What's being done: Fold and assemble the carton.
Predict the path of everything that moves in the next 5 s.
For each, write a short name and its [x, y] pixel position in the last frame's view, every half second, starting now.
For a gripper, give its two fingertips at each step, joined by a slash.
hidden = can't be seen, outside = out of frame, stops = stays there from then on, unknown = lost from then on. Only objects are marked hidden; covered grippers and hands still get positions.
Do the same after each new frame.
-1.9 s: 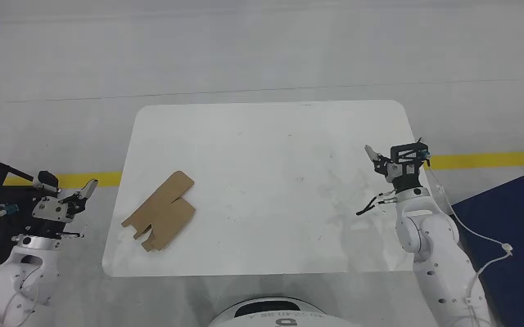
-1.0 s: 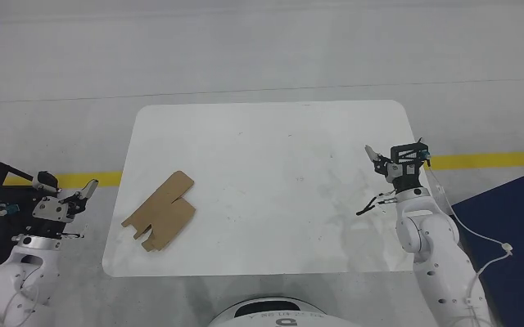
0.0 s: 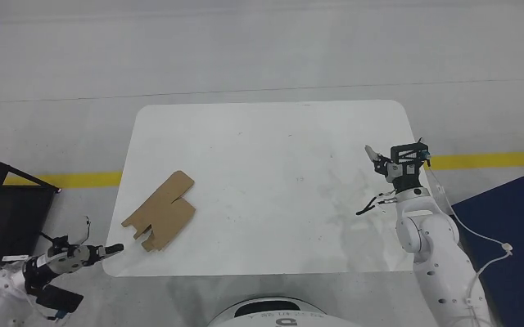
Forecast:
brown cardboard carton: [162, 212] [162, 212] [162, 212] [163, 209] [165, 198] [167, 188] [170, 173] [171, 156] [215, 151] [223, 149] [230, 146]
robot's left gripper: [85, 223]/[124, 248] [104, 238]/[124, 258] [130, 242]/[140, 260] [143, 233]/[148, 246] [153, 226]/[154, 240] [161, 226]/[160, 238] [163, 199]/[163, 199] [156, 181]/[157, 181] [200, 175]/[200, 175] [213, 169]/[213, 169] [222, 168]/[222, 169]
robot's right gripper: [364, 148]/[417, 139] [364, 148]/[417, 139] [364, 148]/[417, 139] [364, 148]/[417, 139] [364, 148]/[417, 139] [364, 148]/[416, 139] [364, 148]/[417, 139] [364, 148]/[417, 139] [289, 152]/[330, 120] [258, 189]/[285, 135] [241, 176]/[259, 138]

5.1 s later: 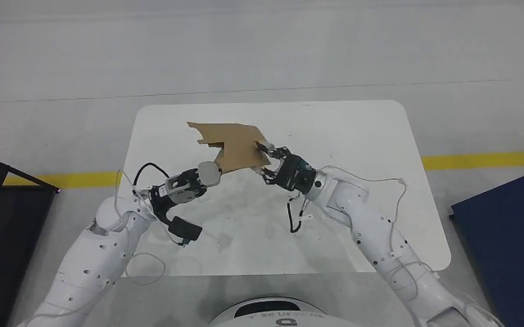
brown cardboard carton: [232, 146] [245, 133] [269, 107] [330, 78] [335, 84] [335, 83] [316, 71] [323, 65] [309, 84] [296, 102] [283, 119]
robot's left gripper: [223, 170]/[223, 171] [159, 151]/[194, 166] [108, 153]/[166, 168] stops
robot's right gripper: [244, 166]/[258, 139] [263, 143]/[263, 143] [286, 123]/[287, 122] [339, 106]/[339, 105] [344, 112]/[344, 112] [344, 111]/[344, 111] [329, 87]/[328, 88] [308, 101]/[308, 101] [331, 92]/[331, 92] [286, 141]/[286, 141] [306, 128]/[306, 128]

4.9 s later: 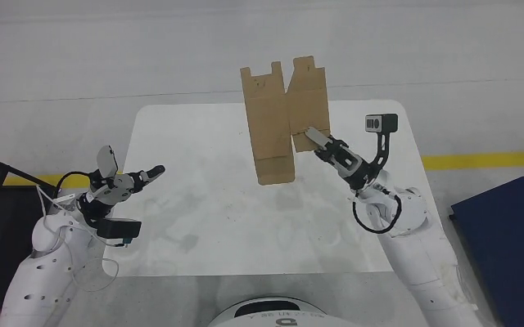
brown cardboard carton: [285, 117] [274, 125] [262, 139] [254, 148] [253, 150] [243, 158] [235, 162] [232, 163] [230, 164] [224, 166] [217, 169]
robot's left gripper: [108, 153]/[166, 168] [108, 153]/[165, 168] [108, 153]/[166, 168] [156, 129]/[201, 162] [154, 123]/[202, 161] [168, 139]/[189, 172] [192, 147]/[169, 145] [199, 151]/[186, 153] [199, 155]/[199, 155] [193, 157]/[193, 157] [200, 154]/[200, 154]
robot's right gripper: [306, 128]/[306, 128] [289, 140]/[289, 139] [299, 128]/[299, 128] [274, 151]/[274, 151] [275, 152]/[275, 152] [262, 163]/[262, 163] [257, 165]/[257, 164] [254, 164]/[254, 164] [253, 162]/[253, 162] [260, 158]/[275, 144] [228, 196]/[244, 161]

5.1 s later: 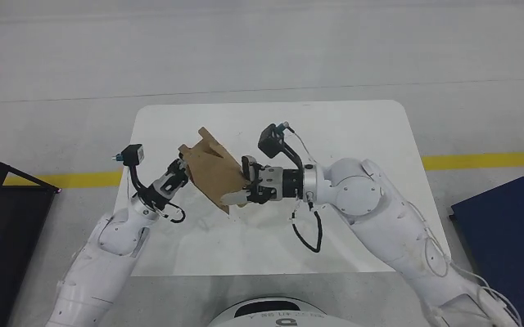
brown cardboard carton: [216, 170] [210, 144] [210, 117] [217, 120] [225, 123] [228, 121] [234, 132] [239, 141] [245, 143] [251, 146] [239, 145]
robot's left gripper: [200, 152]/[200, 152] [183, 134]/[183, 134] [179, 112]/[179, 112] [201, 115]/[201, 115] [191, 109]/[191, 109] [195, 117]/[195, 117] [200, 124]/[200, 124] [205, 131]/[205, 132] [205, 131]/[205, 131] [195, 132]/[199, 165] [213, 134]/[223, 172]
robot's right gripper: [223, 203]/[238, 166] [238, 164]/[253, 138] [271, 150]/[260, 139] [273, 137]/[259, 135] [269, 136]/[261, 132] [268, 135]/[263, 132] [264, 139]/[252, 139] [251, 144]/[244, 145] [253, 145]/[252, 145] [276, 141]/[275, 141] [262, 143]/[262, 143]

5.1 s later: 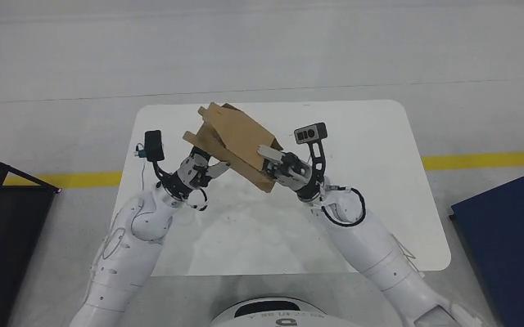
brown cardboard carton: [237, 145] [239, 144] [254, 149] [263, 151] [251, 160] [251, 163] [245, 165] [239, 168] [235, 172] stops
robot's left gripper: [215, 130]/[229, 166] [201, 118]/[223, 147] [143, 122]/[169, 139] [153, 110]/[182, 136] [176, 102]/[210, 134] [190, 108]/[226, 142] [172, 100]/[209, 132] [178, 101]/[218, 139] [180, 108]/[221, 145] [193, 112]/[233, 153] [160, 107]/[202, 141]
robot's right gripper: [258, 146]/[258, 146] [267, 144]/[266, 144] [270, 141]/[269, 141] [278, 142]/[277, 143] [274, 150]/[273, 150] [269, 152]/[269, 152] [268, 151]/[268, 152] [257, 159]/[257, 160] [253, 162]/[252, 162] [247, 164]/[247, 165] [253, 161]/[253, 161]

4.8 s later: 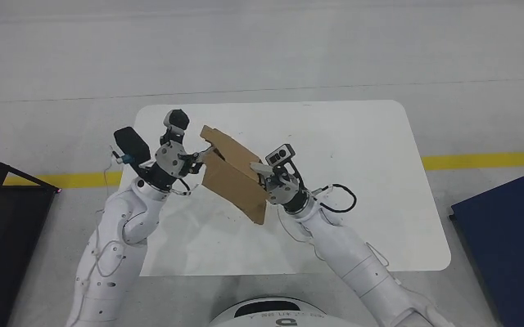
brown cardboard carton: [236, 174] [236, 173] [235, 176] [235, 177] [238, 173] [243, 170] [247, 169] [255, 168] [271, 171] [268, 186] [266, 192]
robot's left gripper: [181, 110]/[221, 149] [154, 107]/[198, 138] [175, 105]/[217, 141] [189, 112]/[225, 155] [164, 100]/[202, 139] [184, 92]/[219, 147] [195, 94]/[230, 151] [191, 105]/[224, 154] [207, 126]/[203, 145] [212, 137]/[201, 135] [215, 176]/[156, 152]
robot's right gripper: [250, 163]/[250, 163] [250, 162]/[250, 162] [248, 166]/[248, 166] [245, 166]/[244, 166] [255, 159]/[255, 159] [257, 158]/[257, 158] [264, 159]/[263, 159] [267, 155]/[266, 156] [286, 159]/[285, 159] [280, 171]/[280, 171] [278, 184]/[278, 184]

